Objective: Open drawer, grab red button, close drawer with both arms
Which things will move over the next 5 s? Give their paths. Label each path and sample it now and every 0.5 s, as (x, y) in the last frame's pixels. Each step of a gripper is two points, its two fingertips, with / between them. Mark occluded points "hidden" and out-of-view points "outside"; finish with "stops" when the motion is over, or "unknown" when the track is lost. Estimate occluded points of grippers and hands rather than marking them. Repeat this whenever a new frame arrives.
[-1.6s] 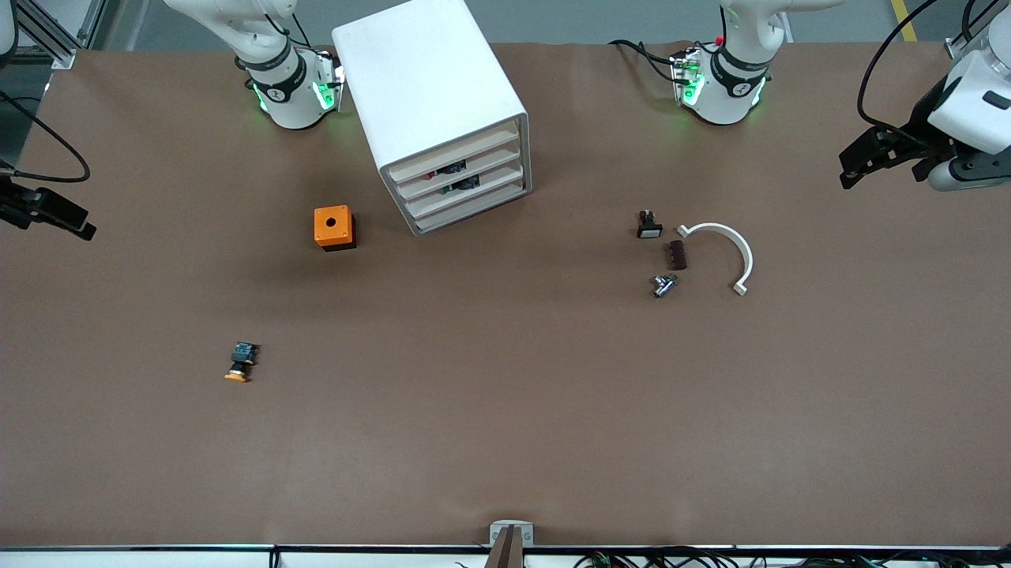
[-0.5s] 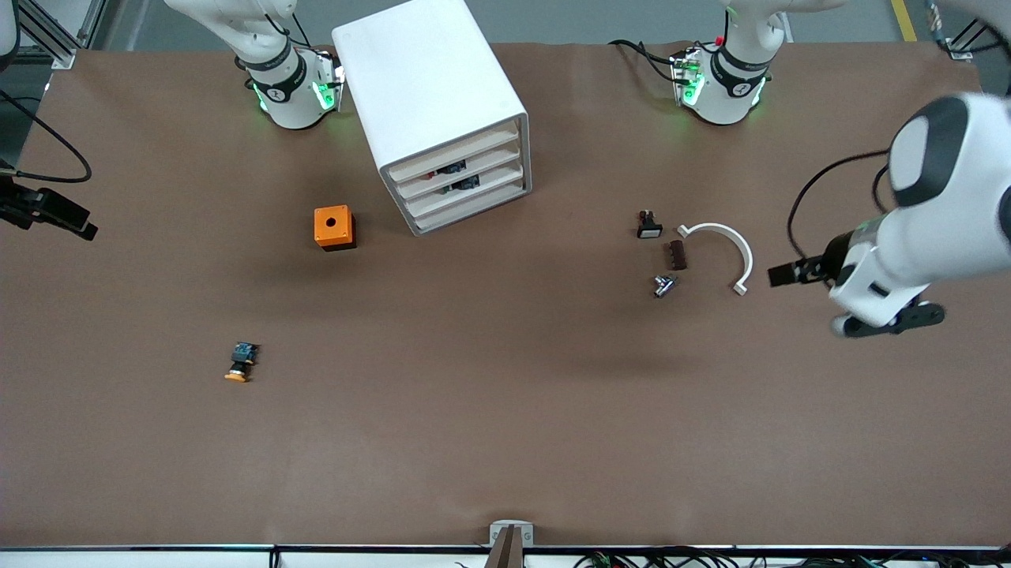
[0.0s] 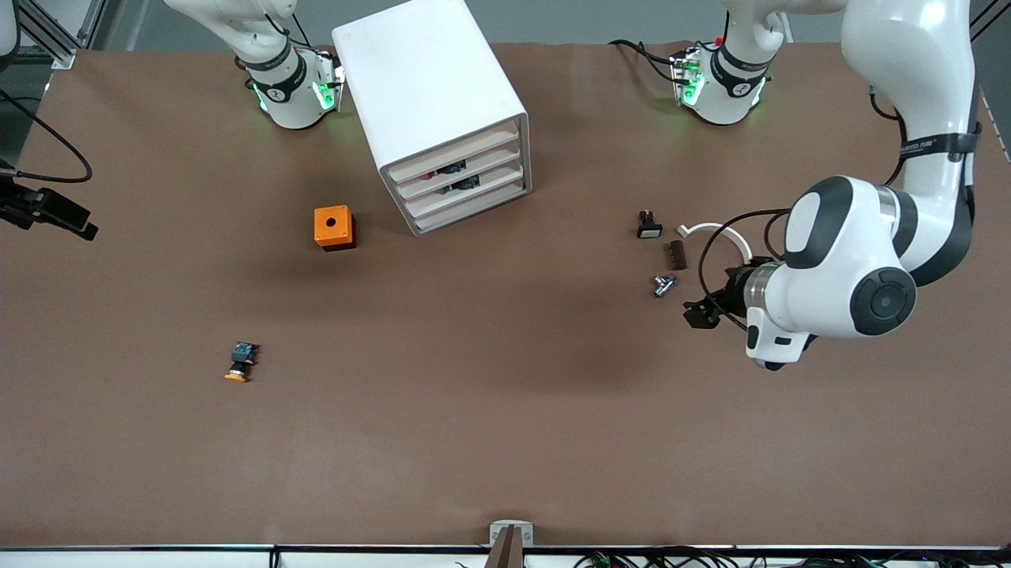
white drawer: (434, 121) (434, 121) (434, 121) (434, 121) (434, 121) (434, 121) (434, 121) (434, 121) (438, 129) (447, 148) (457, 167)
red push button: (447, 169) (447, 169) (447, 169) (447, 169) (447, 169) (447, 169) (447, 169) (447, 169) (450, 175) (459, 193) (467, 210)
robot's left gripper: (689, 307)/(727, 276) (634, 303)/(659, 261) (583, 292)/(596, 246) (553, 289)/(559, 244) (536, 280)/(534, 241) (509, 255)/(502, 224) (486, 217)/(480, 191) (481, 184)/(476, 161) (477, 170)/(473, 159) (487, 189)/(486, 184) (508, 227)/(506, 217)

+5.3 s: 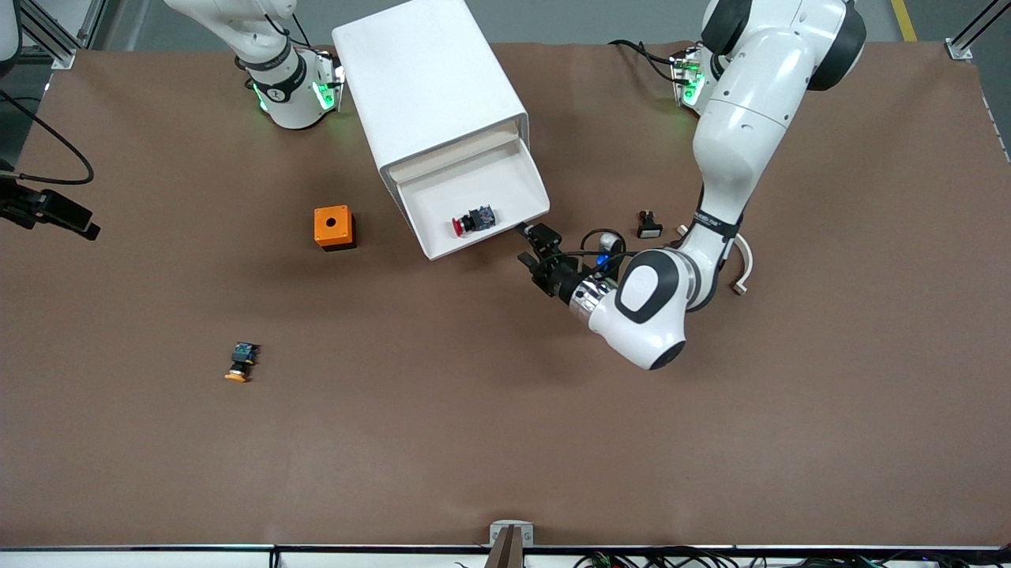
robot's left gripper: (520, 255)/(518, 228) (564, 304)/(563, 264) (599, 320)/(606, 275) (621, 325)/(639, 281) (630, 342)/(653, 299) (664, 345)/(692, 304) (674, 339)/(706, 301) (671, 329)/(704, 292) (670, 327)/(707, 293) (659, 334)/(698, 303) (644, 339)/(686, 315)
robot's right gripper: (36, 224)/(94, 234) (53, 225)/(111, 236) (116, 209)/(168, 230) (156, 187)/(200, 215) (240, 171)/(278, 204) (319, 186)/(351, 220) (392, 182)/(423, 216) (446, 188)/(473, 222) (466, 194)/(492, 227) (469, 200)/(491, 228) (475, 209)/(486, 224)

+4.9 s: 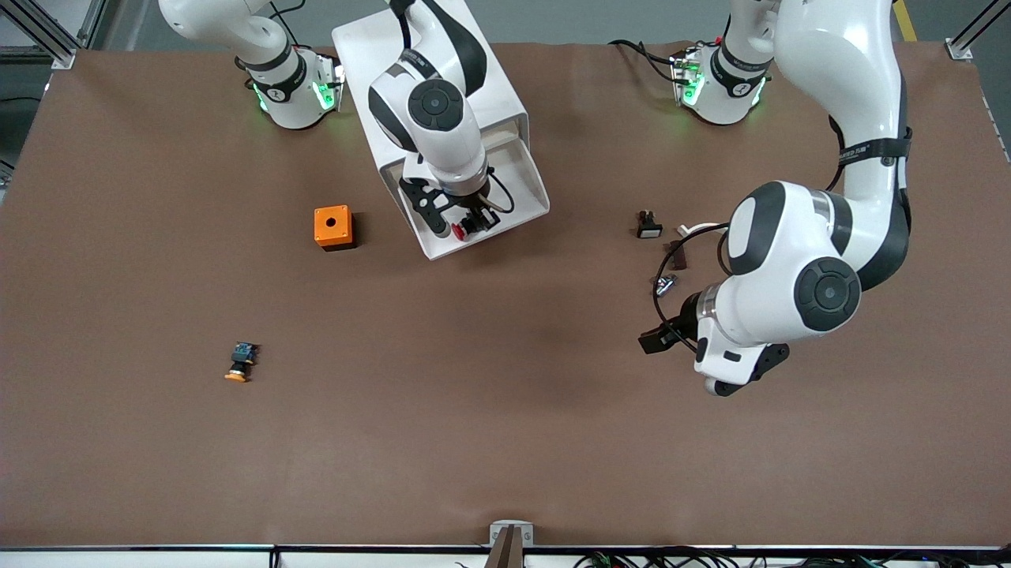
white drawer: (463, 180) (463, 180) (463, 180) (463, 180) (459, 172) (445, 143) (434, 121) stops
red push button: (471, 226) (452, 239) (422, 261) (359, 302) (307, 334) (290, 349) (280, 360) (284, 359) stops
robot's left gripper: (646, 339)/(688, 314) (632, 332)/(675, 309) (606, 316)/(648, 294) (556, 308)/(599, 291) (510, 284)/(550, 267) (471, 241)/(509, 222) (443, 198)/(480, 180) (454, 224)/(492, 203) (577, 320)/(612, 285) (738, 312)/(782, 278) (830, 271)/(880, 242)
robot's right gripper: (474, 209)/(485, 224) (472, 214)/(484, 228) (425, 242)/(441, 254) (354, 284)/(374, 289) (290, 325)/(310, 327) (276, 345)/(294, 346) (271, 349)/(289, 349) (278, 349)/(298, 350) (255, 356)/(295, 358) (201, 338)/(246, 341) (146, 291)/(196, 294)

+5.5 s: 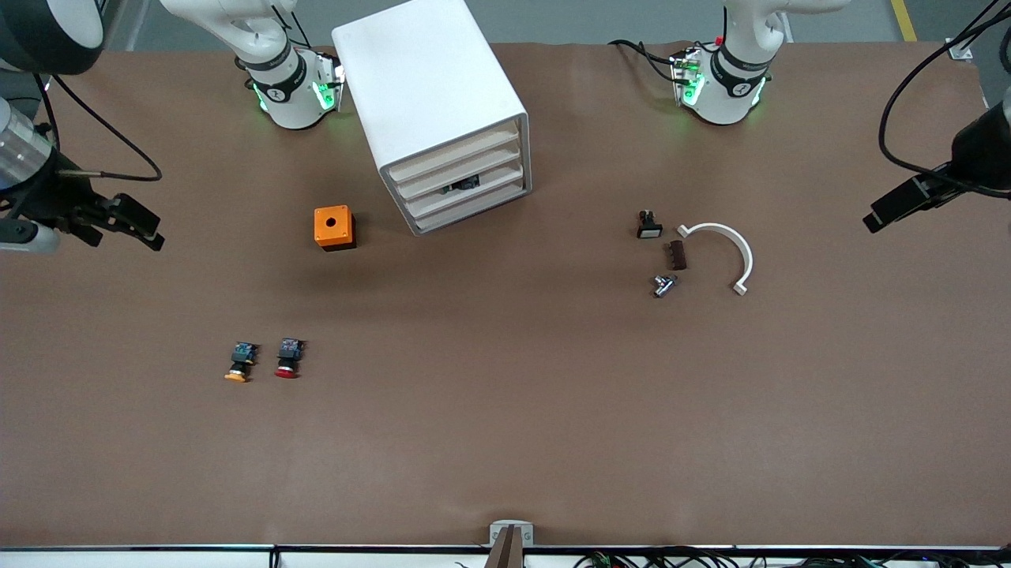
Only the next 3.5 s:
robot's left gripper: (870, 227)/(927, 203) (915, 193)/(981, 180) (896, 183)/(962, 172) (884, 179)/(949, 168) (880, 178)/(945, 168) (878, 178)/(945, 168) (869, 176)/(937, 167) (862, 176)/(930, 168)
robot's right gripper: (102, 243)/(159, 247) (54, 211)/(116, 216) (36, 238)/(100, 245) (37, 247)/(100, 254) stops

